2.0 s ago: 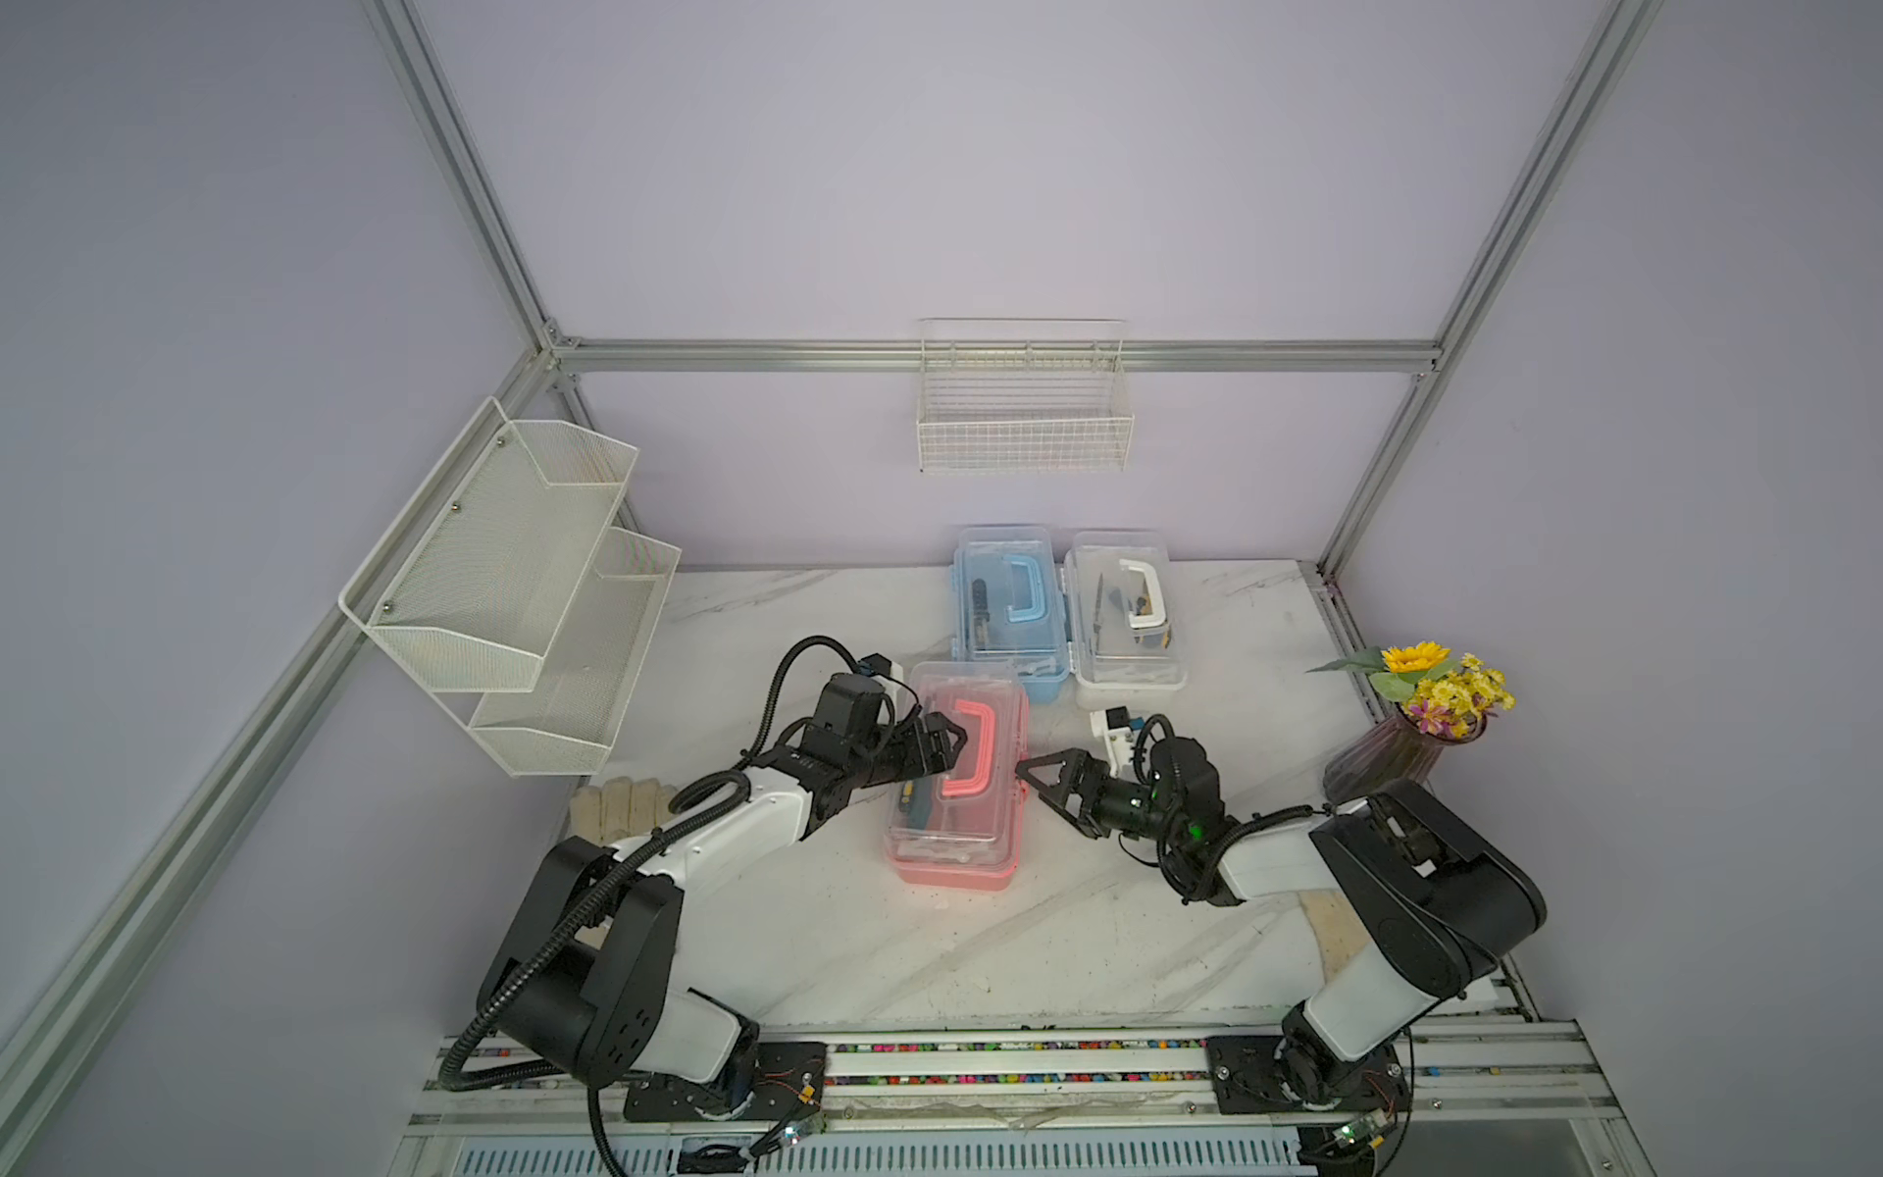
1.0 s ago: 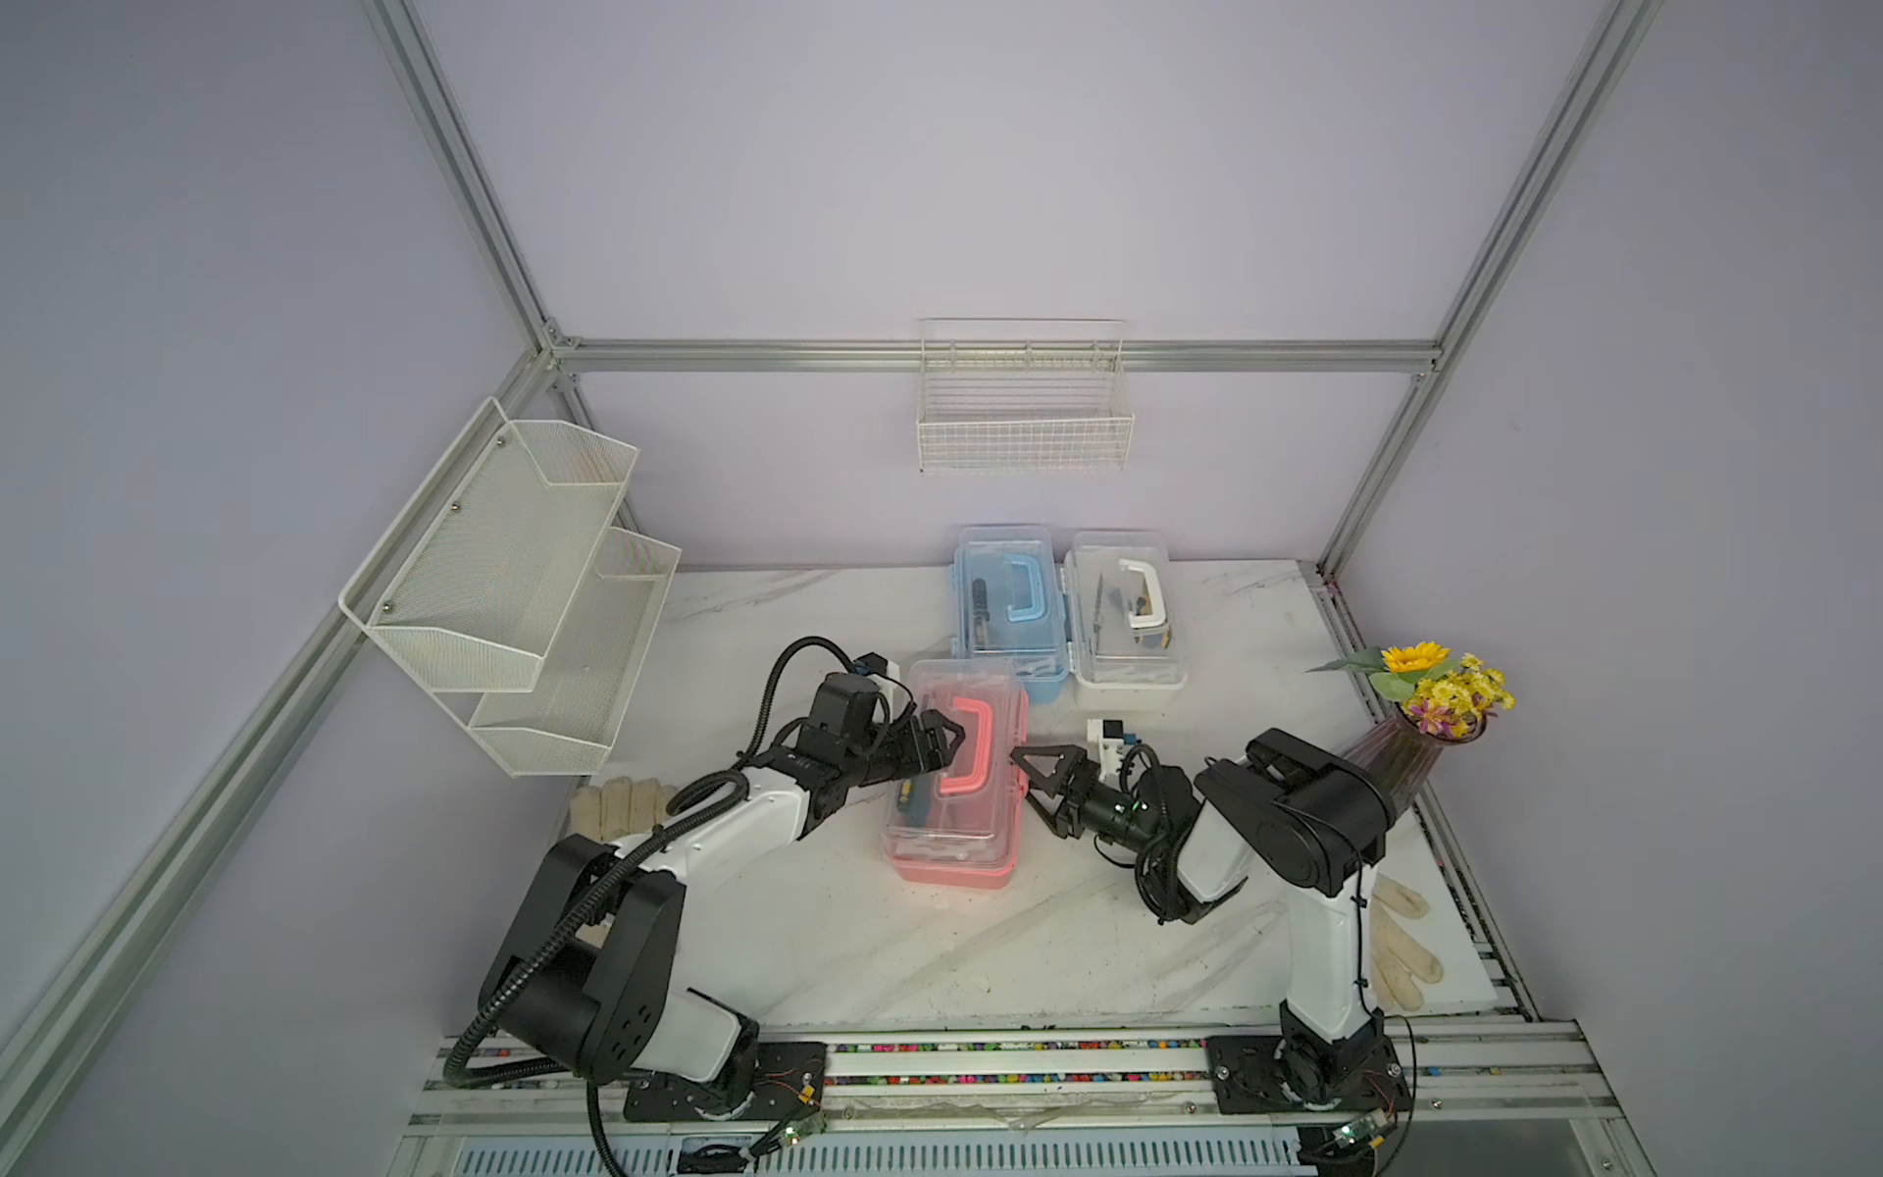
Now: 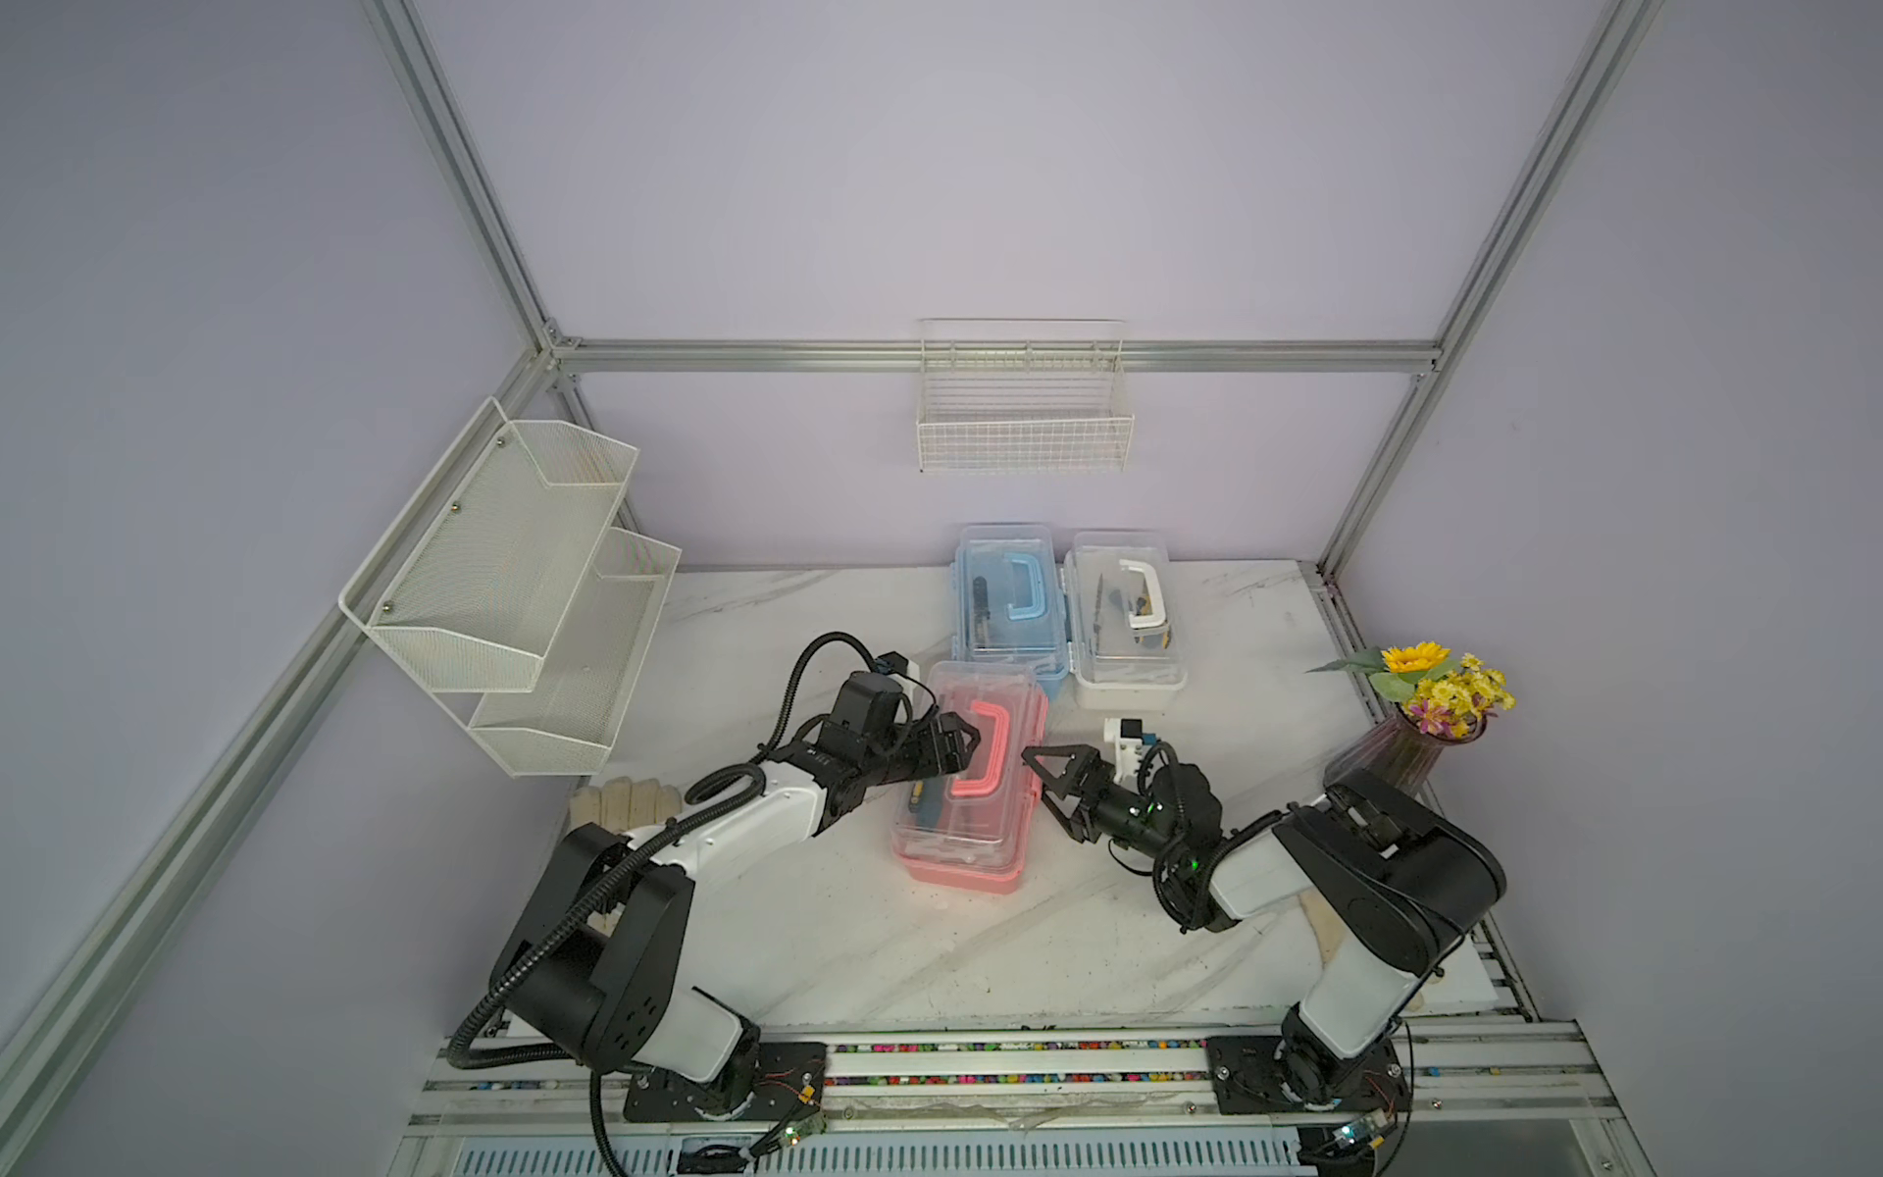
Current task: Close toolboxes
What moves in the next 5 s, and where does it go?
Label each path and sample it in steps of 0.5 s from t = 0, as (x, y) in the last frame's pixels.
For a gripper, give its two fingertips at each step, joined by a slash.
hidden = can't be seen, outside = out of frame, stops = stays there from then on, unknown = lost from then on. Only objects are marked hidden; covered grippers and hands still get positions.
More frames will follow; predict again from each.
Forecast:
robot's right gripper: (1023, 754)/(1034, 787) (1029, 756)/(1047, 787) (1034, 755)/(1053, 781) (1030, 748)/(1048, 771) (1050, 737)/(1069, 764) (1080, 748)/(1102, 785) (1056, 772)/(1071, 808) (1036, 767)/(1046, 800) (1036, 758)/(1045, 787) (1041, 751)/(1052, 777) (1036, 744)/(1048, 770)

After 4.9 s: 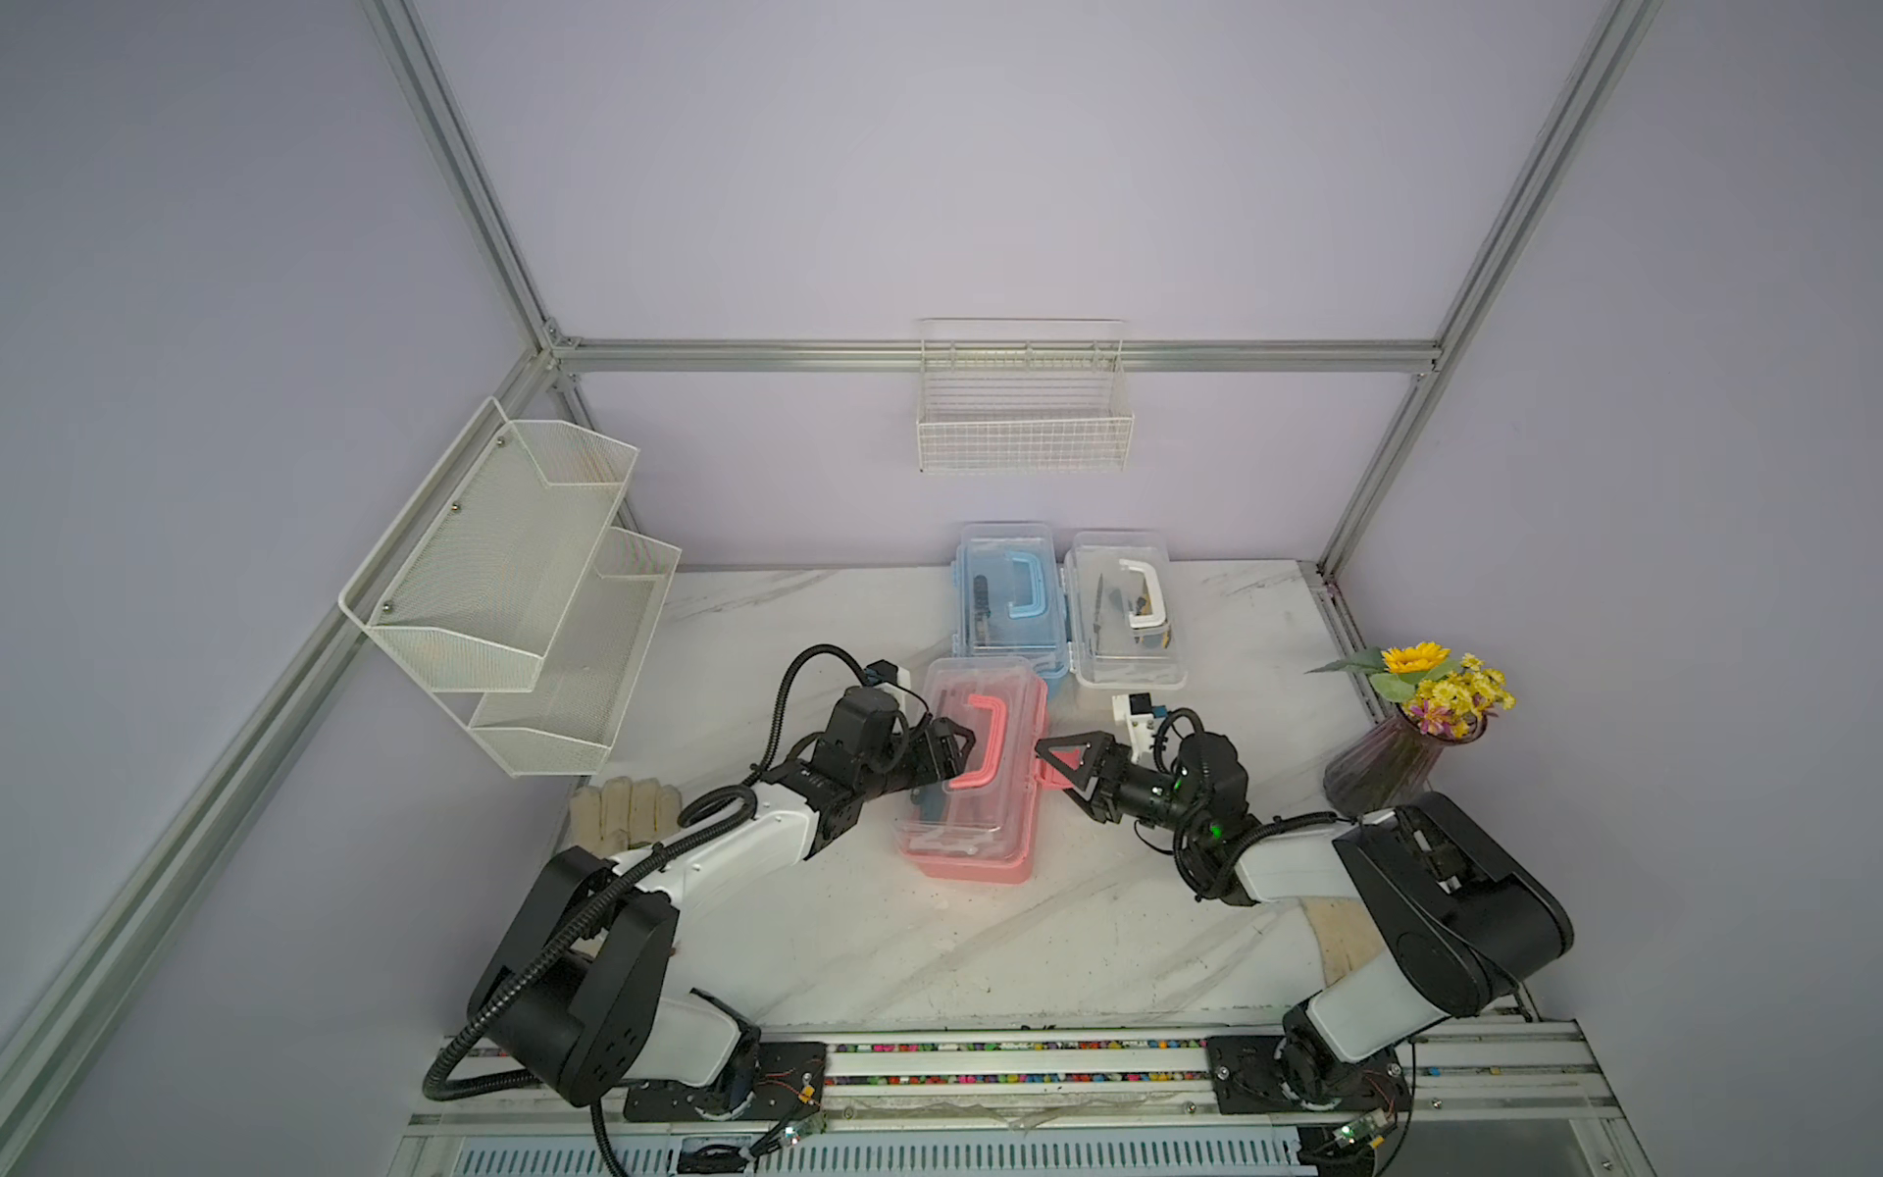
robot's left gripper: (924, 760)/(970, 747) (925, 773)/(987, 758) (923, 798)/(990, 779) stops
robot's right gripper: (1038, 747)/(1049, 774) (1037, 747)/(1054, 774) (1041, 753)/(1062, 779) (1037, 761)/(1056, 784) (1041, 775)/(1057, 794) (1045, 782)/(1058, 798) (1046, 794)/(1059, 806) stops

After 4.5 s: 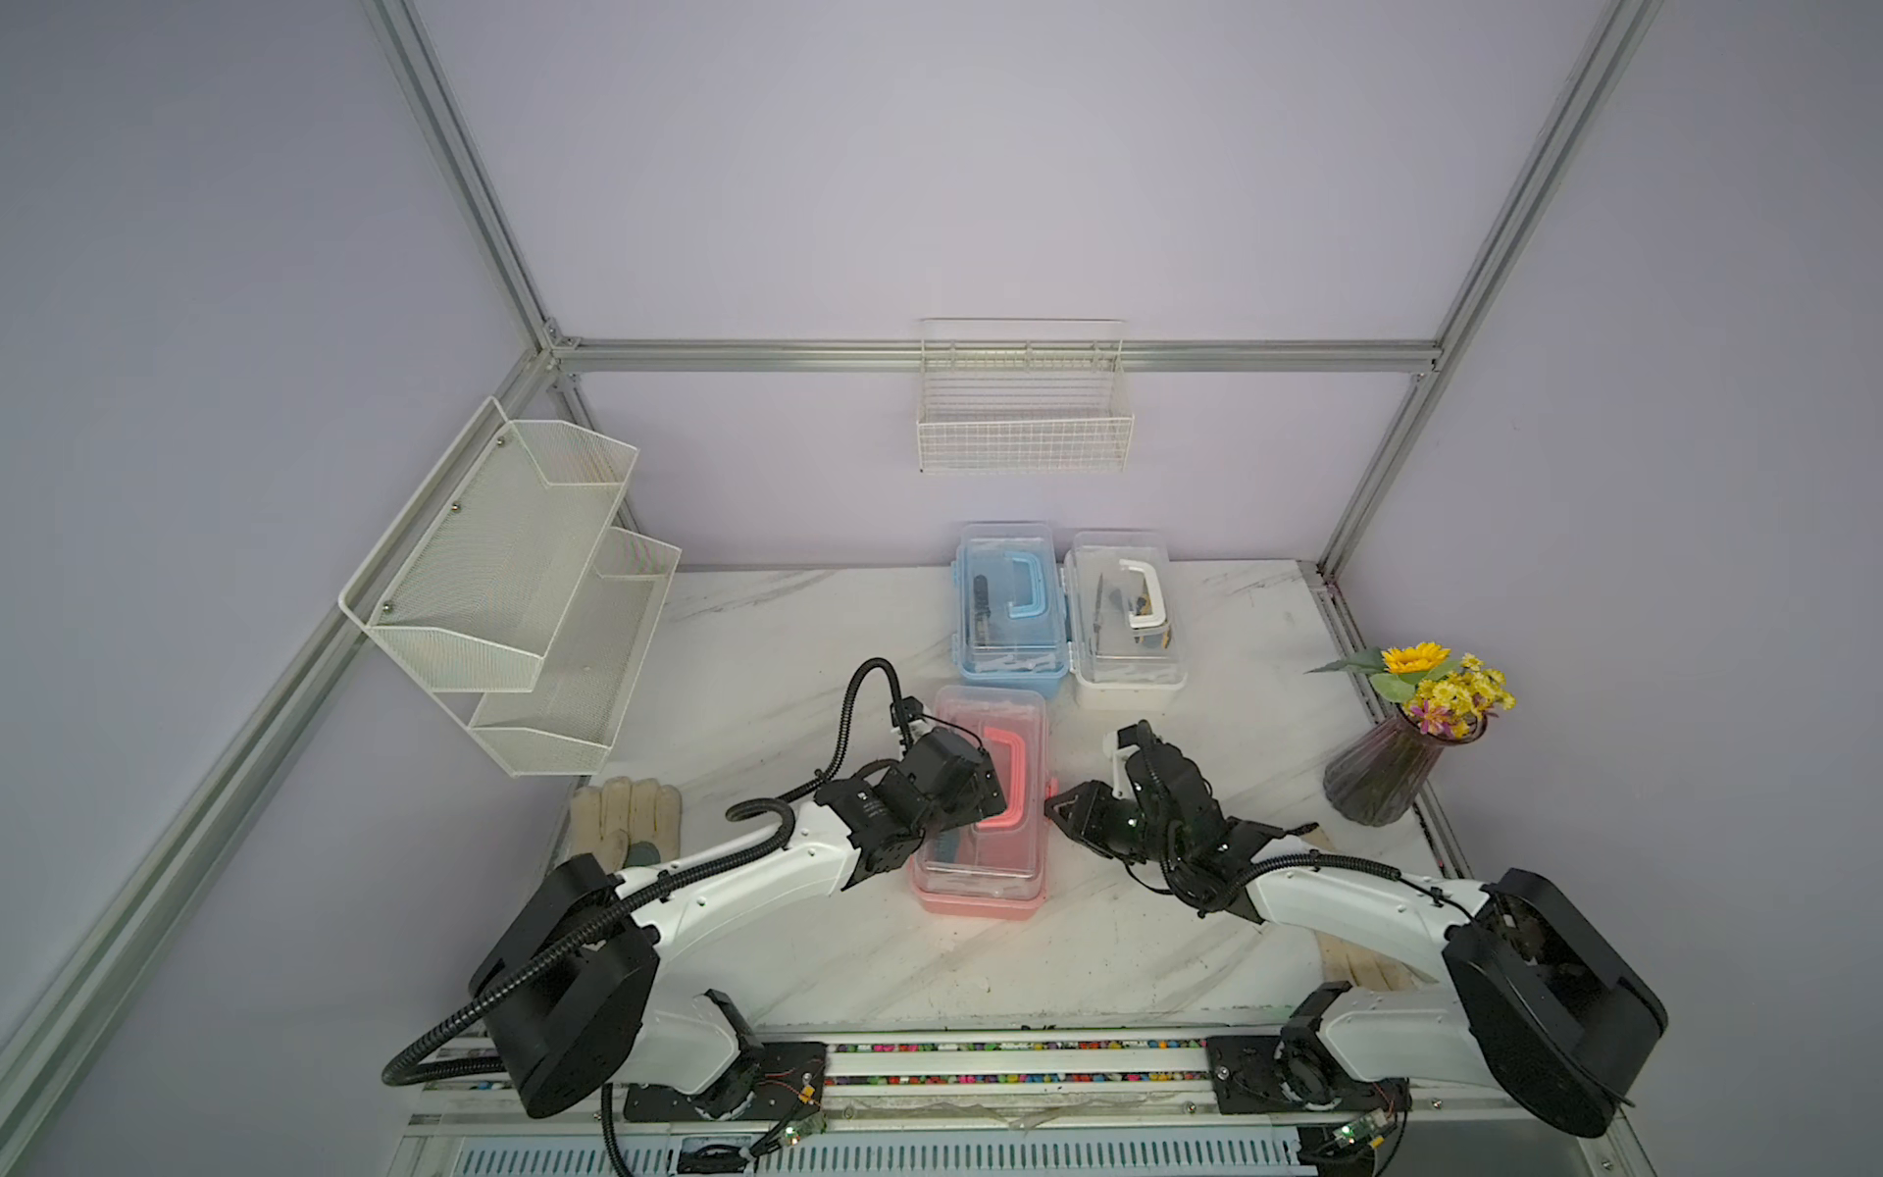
robot's left gripper: (927, 798)/(996, 777) (927, 797)/(996, 776) (915, 792)/(974, 768) (905, 788)/(948, 761) (908, 786)/(950, 759) (910, 785)/(954, 760) (912, 783)/(957, 761) (914, 781)/(960, 759) (918, 790)/(977, 765) (907, 803)/(973, 782) (899, 804)/(968, 787)
robot's right gripper: (1043, 806)/(1057, 814) (1042, 806)/(1056, 814) (1076, 761)/(1096, 785) (1060, 772)/(1075, 800) (1030, 767)/(1045, 793) (1021, 761)/(1037, 788) (1018, 749)/(1033, 776) (1026, 751)/(1045, 777) (1024, 760)/(1047, 785) stops

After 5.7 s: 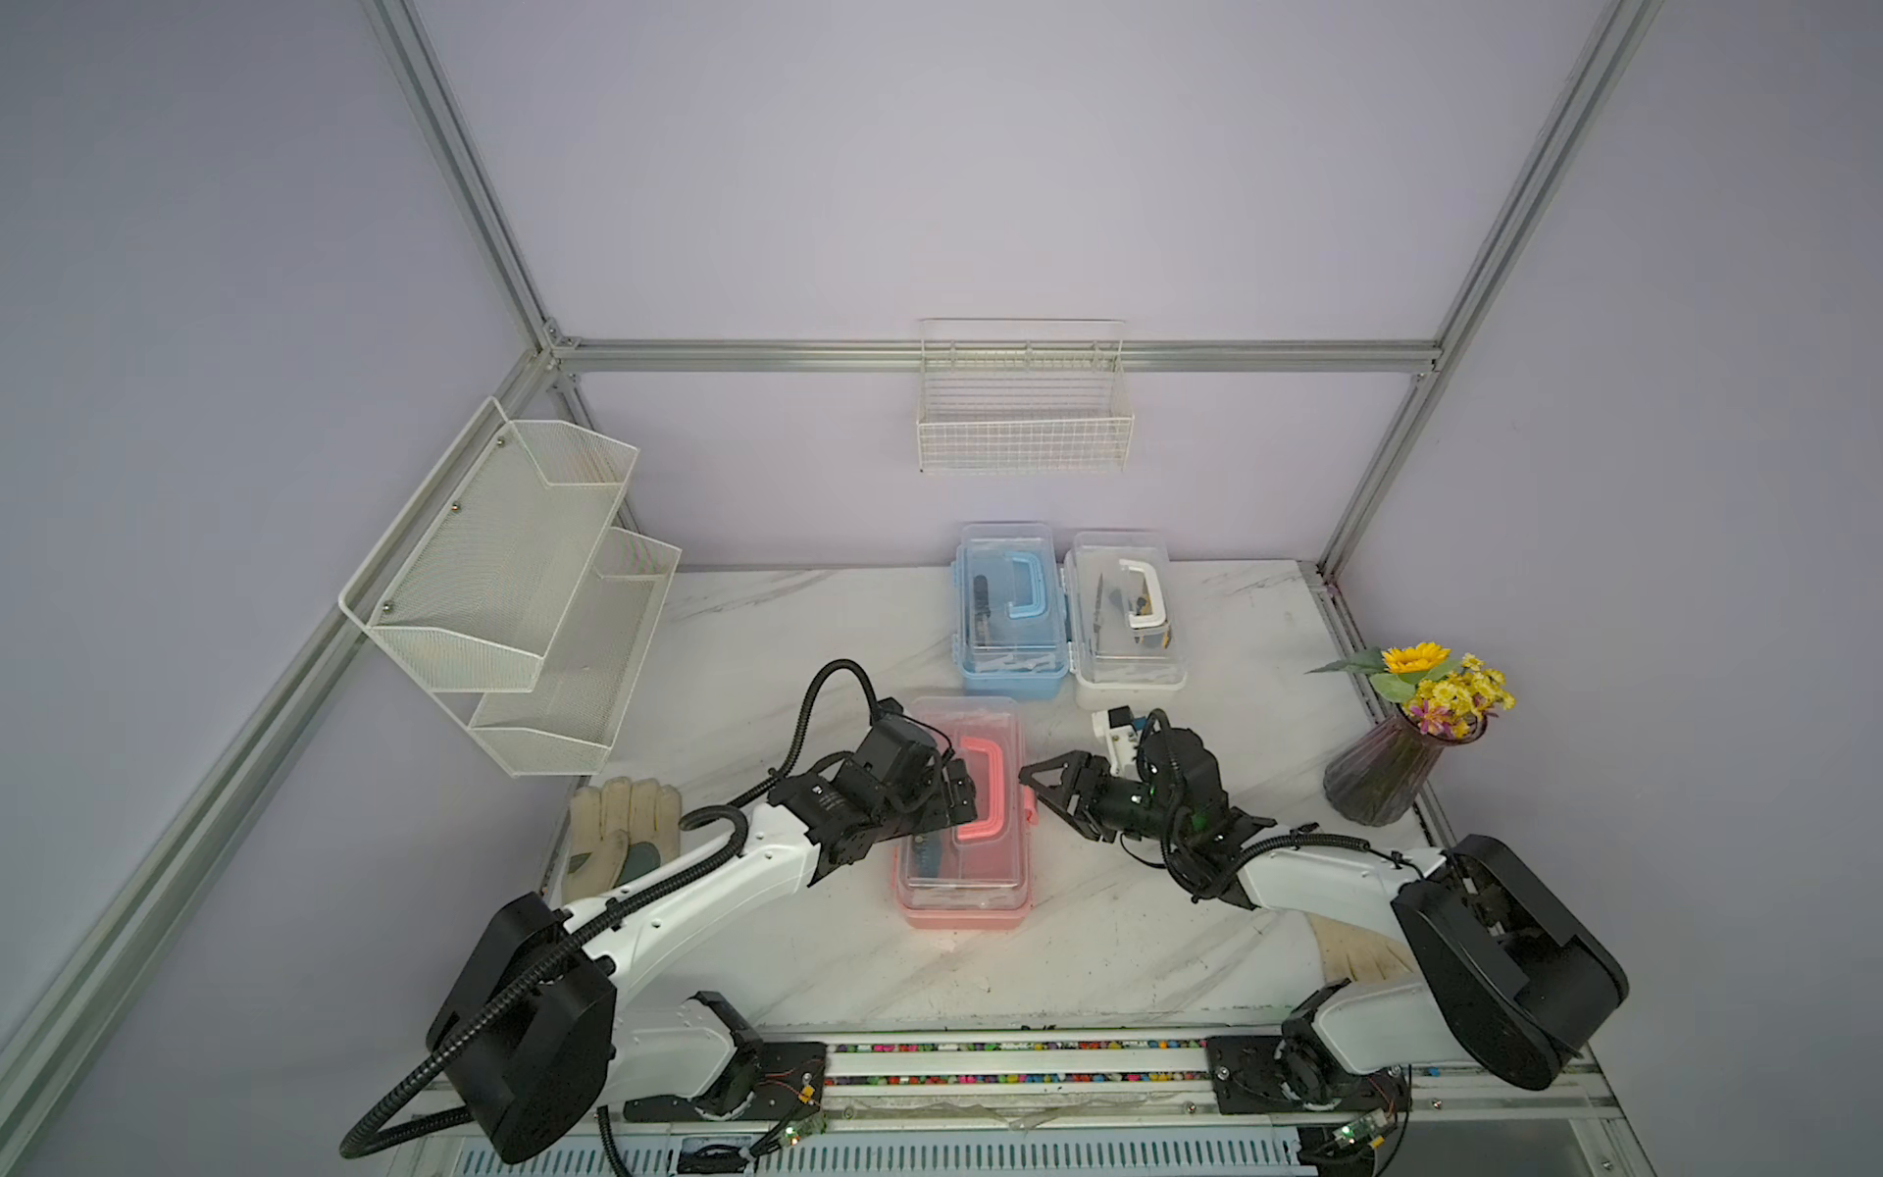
robot's right gripper: (1021, 774)/(1038, 796) (1019, 785)/(1033, 802) (1020, 790)/(1032, 803) (1012, 792)/(1026, 802) (1011, 790)/(1024, 799) (1010, 786)/(1023, 793) (1005, 807)/(1017, 813) (1007, 804)/(1016, 810) (1013, 815)/(1039, 833) (1029, 788)/(1050, 818) (1038, 790)/(1050, 826)

